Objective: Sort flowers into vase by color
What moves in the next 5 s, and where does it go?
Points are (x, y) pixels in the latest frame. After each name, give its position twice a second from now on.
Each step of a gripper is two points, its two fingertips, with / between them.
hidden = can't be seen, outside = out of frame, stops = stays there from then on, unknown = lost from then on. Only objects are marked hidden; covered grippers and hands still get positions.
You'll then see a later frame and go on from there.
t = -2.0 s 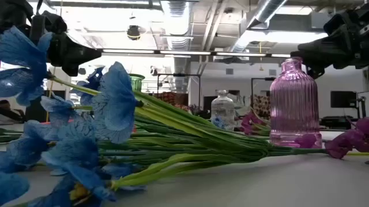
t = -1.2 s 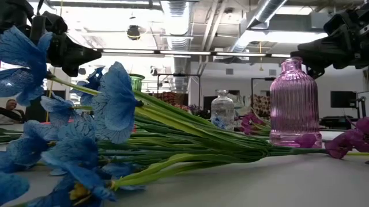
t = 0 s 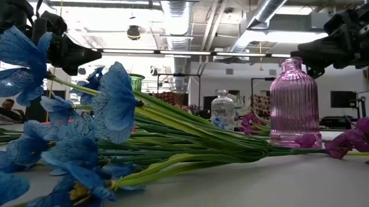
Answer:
blue flower bunch: hidden hidden hidden hidden hidden hidden hidden hidden (128, 82) (132, 53) (139, 25)
robot's left gripper: (101, 58)/(101, 58) (101, 65)/(103, 57) (96, 86)/(104, 75) (100, 102)/(111, 94) (99, 118)/(113, 113) (100, 132)/(114, 129) (110, 130)/(116, 129) (119, 126)/(120, 126) (134, 114)/(134, 114) (136, 63)/(136, 63) (142, 11)/(142, 11)

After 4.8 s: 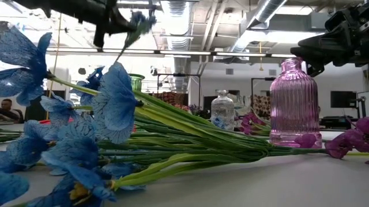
blue flower bunch: (135, 32) (144, 17) (147, 20) (138, 29) (142, 37) (142, 41) stops
robot's left gripper: (137, 28)/(137, 28) (152, 6)/(152, 6) (148, 6)/(148, 6) (139, 28)/(139, 28) (142, 39)/(142, 39) (141, 43)/(143, 38) (137, 42)/(139, 34) (129, 46)/(129, 38) (126, 49)/(126, 41) stops
robot's right gripper: (297, 46)/(290, 53) (297, 46)/(290, 53) (297, 46)/(290, 53) (297, 45)/(290, 53) (297, 36)/(290, 44) (298, 25)/(291, 35) (296, 11)/(289, 21) (259, 19)/(258, 28) (229, 32)/(233, 38) (210, 53)/(215, 58) (196, 80)/(201, 84)

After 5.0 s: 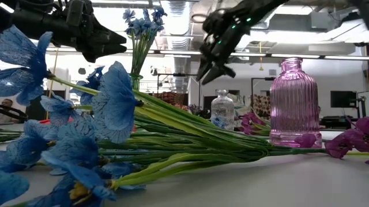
blue flower bunch: (204, 125) (204, 125) (204, 125) (204, 125) (204, 125) (206, 125) (210, 126) (211, 124) (201, 112) (198, 90) (199, 67)
robot's left gripper: (126, 49)/(126, 42) (126, 49)/(126, 42) (126, 49)/(126, 42) (126, 50)/(126, 43) (126, 51)/(126, 43) (126, 51)/(126, 43) (126, 51)/(126, 43) (126, 51)/(126, 43) (126, 51)/(126, 43) (126, 50)/(126, 43) (124, 42)/(124, 34)
robot's right gripper: (196, 80)/(201, 84) (190, 106)/(196, 109) (189, 119)/(196, 121) (188, 122)/(194, 124) (192, 123)/(198, 125) (192, 128)/(198, 129) (194, 128)/(196, 129) (194, 127)/(194, 127) (182, 105)/(183, 105) (180, 79)/(180, 80) (188, 58)/(189, 59)

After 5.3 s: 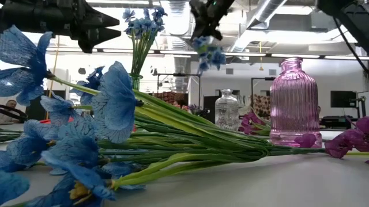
blue flower bunch: (204, 52) (207, 25) (204, 12) (197, 2) hidden hidden hidden hidden hidden hidden hidden
robot's left gripper: (121, 33)/(120, 23) (118, 24)/(115, 10) (113, 7)/outside outside outside outside outside outside outside outside outside
robot's right gripper: (193, 39)/(193, 39) (194, 8)/(194, 9) outside outside outside outside outside outside outside outside outside

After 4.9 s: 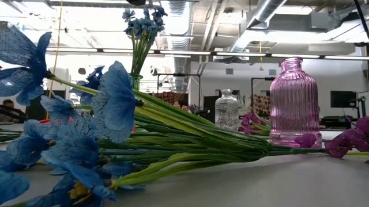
blue flower bunch: hidden hidden hidden hidden hidden (121, 6) (116, 10) (117, 13) (121, 17) (124, 22) (126, 27)
robot's left gripper: outside outside outside outside outside outside outside outside (131, 2)/(131, 2) (133, 9)/(132, 8) (133, 16)/(133, 16)
robot's right gripper: outside outside outside outside outside (215, 19)/(215, 22) (234, 32)/(235, 35) (251, 59)/(254, 63) (253, 70)/(256, 73) stops

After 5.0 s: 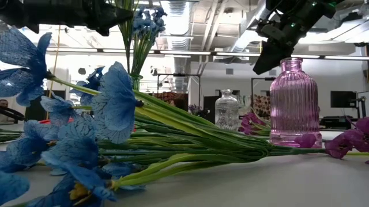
blue flower bunch: (126, 27) (124, 33) (120, 37) stops
purple flower bunch: (262, 126) (262, 126) (262, 126) (262, 126) (262, 126) (262, 126) (261, 126) (257, 127) (255, 122) (258, 109) (261, 98)
robot's left gripper: (133, 16)/(133, 16) (132, 29)/(130, 25) (121, 31)/(117, 25) (111, 40)/(106, 33) (110, 44)/(105, 37) stops
robot's right gripper: (254, 70)/(257, 73) (254, 70)/(257, 73) (255, 71)/(258, 74) (262, 77)/(267, 80) (275, 99)/(283, 100) (270, 122)/(278, 122) (268, 134)/(277, 134) (271, 141)/(277, 141) (272, 137)/(273, 137) (272, 120)/(273, 120) (266, 95)/(267, 96)

